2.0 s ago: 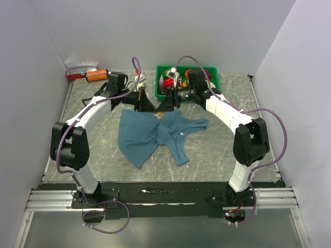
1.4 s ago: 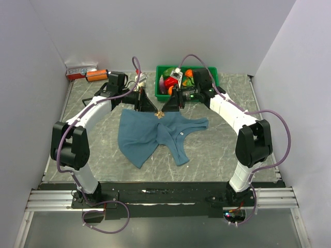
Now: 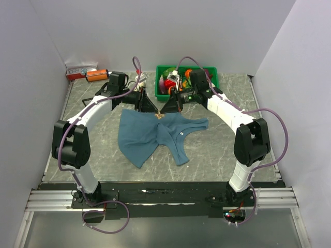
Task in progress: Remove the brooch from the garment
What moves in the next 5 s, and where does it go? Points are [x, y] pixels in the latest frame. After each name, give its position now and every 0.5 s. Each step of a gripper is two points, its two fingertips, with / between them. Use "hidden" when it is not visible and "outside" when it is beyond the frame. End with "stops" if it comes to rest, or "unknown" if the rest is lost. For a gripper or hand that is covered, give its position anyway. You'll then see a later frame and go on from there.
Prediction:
gold brooch: [160, 115] [161, 99] [161, 98] [161, 103] [161, 106] [161, 107] [160, 107] [160, 109] [159, 111] [158, 113] [158, 118]
robot's left gripper: [158, 110]/[158, 111] [155, 103]/[156, 107] [156, 102]/[157, 106] [159, 102]/[159, 105] [160, 105]/[160, 108] [160, 106]/[160, 108] [161, 109]/[161, 112] [161, 110]/[161, 111] [161, 109]/[161, 112] [156, 107]/[157, 115] [158, 118]/[158, 122]
robot's right gripper: [160, 112]/[160, 112] [162, 93]/[162, 93] [161, 96]/[161, 96] [161, 102]/[161, 102] [161, 104]/[161, 104] [161, 105]/[161, 105] [161, 105]/[161, 105] [160, 106]/[160, 106] [158, 109]/[158, 109] [158, 110]/[158, 110] [158, 116]/[158, 116]

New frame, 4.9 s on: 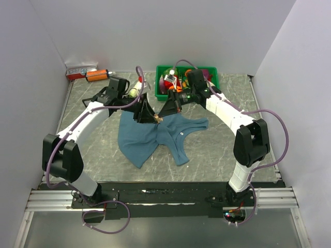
gold brooch: [158, 118] [158, 119] [158, 120] [159, 121] [158, 121] [158, 120] [159, 119] [158, 117] [155, 113] [153, 111] [155, 108]
robot's left gripper: [157, 118]/[158, 122] [159, 120]/[160, 123] [158, 120]/[158, 123] [158, 120]/[158, 121] [158, 120]/[158, 121] [157, 119]/[157, 120] [158, 119]/[158, 120] [158, 117]/[159, 120] [154, 115]/[156, 121] [149, 110]/[151, 116] [136, 102]/[139, 109]
robot's right gripper: [158, 116]/[158, 116] [157, 115]/[157, 115] [158, 117]/[158, 117] [158, 118]/[158, 118] [158, 118]/[158, 118] [157, 117]/[157, 117] [157, 117]/[157, 117] [156, 115]/[156, 115] [154, 112]/[154, 112] [153, 110]/[153, 110] [155, 106]/[155, 106]

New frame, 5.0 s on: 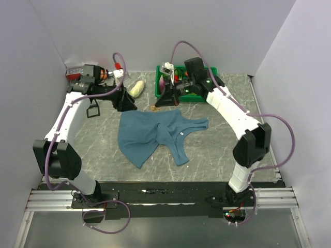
gold brooch: [155, 108] [157, 107] [157, 107] [158, 107] [158, 106] [159, 105] [153, 105] [111, 104] [94, 106] stops
robot's left gripper: [135, 102]/[138, 108] [148, 89]/[150, 97] [155, 97]/[156, 102] [156, 99]/[157, 103] [157, 100]/[157, 102] [157, 101]/[157, 101] [151, 101]/[151, 101] [106, 99]/[106, 99] [95, 105]/[95, 105] [91, 102]/[91, 102] [91, 103]/[91, 103]
robot's right gripper: [155, 106]/[155, 106] [158, 104]/[158, 104] [158, 105]/[158, 105] [158, 104]/[158, 104] [158, 103]/[158, 103] [158, 102]/[158, 102] [164, 100]/[170, 90] [180, 112]/[191, 102] stops

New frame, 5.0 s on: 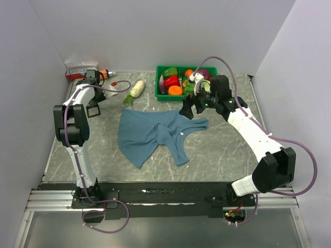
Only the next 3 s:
robot's left gripper: [91, 103]/[91, 103] [92, 105]/[92, 105] [92, 106]/[92, 106] [94, 107]/[94, 108] [95, 108]/[96, 111] [99, 108]/[102, 111] [102, 69]/[117, 75]
robot's right gripper: [180, 112]/[190, 102] [179, 113]/[190, 103] [179, 113]/[190, 103] [179, 113]/[189, 103] [179, 113]/[189, 103] [179, 113]/[190, 103] [190, 82]/[207, 75]

